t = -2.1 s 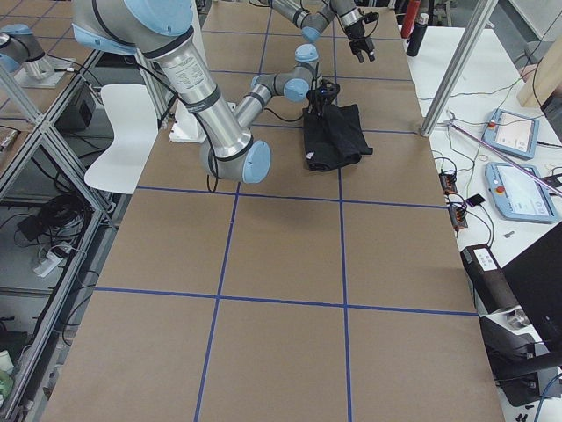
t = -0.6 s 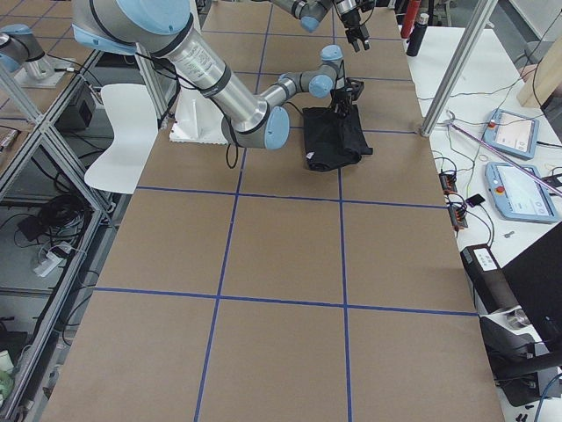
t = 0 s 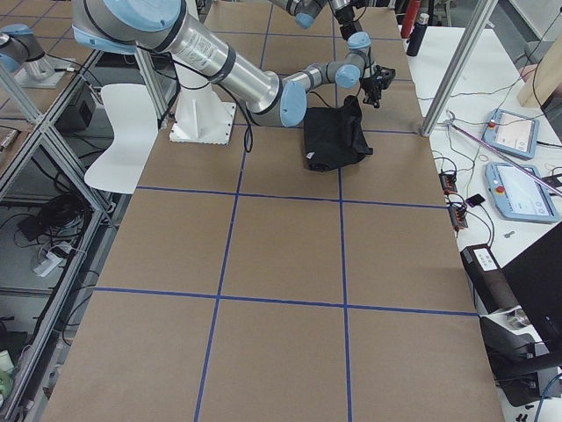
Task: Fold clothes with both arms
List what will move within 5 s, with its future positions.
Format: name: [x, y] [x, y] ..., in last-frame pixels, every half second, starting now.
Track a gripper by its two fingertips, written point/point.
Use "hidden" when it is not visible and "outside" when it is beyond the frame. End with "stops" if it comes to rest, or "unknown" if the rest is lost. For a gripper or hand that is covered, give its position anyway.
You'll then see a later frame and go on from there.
robot's left gripper: [352, 49]/[361, 47] [351, 48]/[359, 46] [352, 44]/[360, 42] [353, 39]/[361, 37] [351, 38]/[359, 36] [350, 37]/[358, 35] [350, 37]/[358, 35] [350, 35]/[358, 34] [349, 32]/[357, 30] stops
robot's right gripper: [376, 108]/[376, 108] [370, 94]/[370, 94] [340, 104]/[340, 104] [345, 111]/[345, 111] [366, 106]/[366, 106] [382, 97]/[382, 97] [363, 116]/[363, 116] [351, 137]/[351, 137] [368, 144]/[368, 144] [386, 138]/[386, 138] [394, 147]/[394, 147]

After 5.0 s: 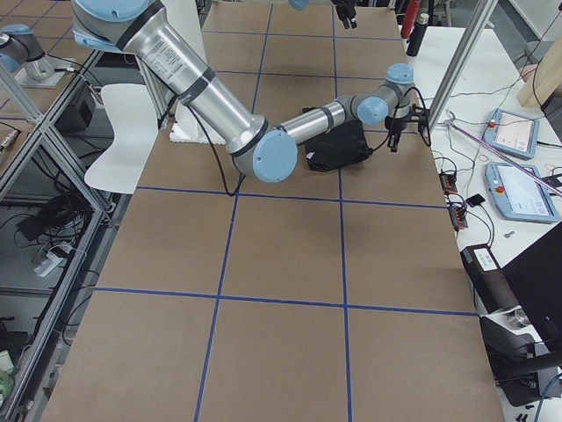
robot's left gripper: [347, 29]/[354, 29] [347, 26]/[347, 31] [348, 17]/[343, 25] [346, 10]/[338, 19] [337, 2]/[330, 10] outside/[324, 3] outside outside outside outside outside
robot's right gripper: [394, 150]/[394, 150] [374, 189]/[374, 190] [350, 214]/[352, 230] [336, 204]/[346, 228] [327, 202]/[335, 227] [326, 206]/[334, 231] [332, 202]/[340, 227] [323, 202]/[331, 227] [307, 206]/[313, 231] [296, 216]/[298, 243] [289, 237]/[286, 267]

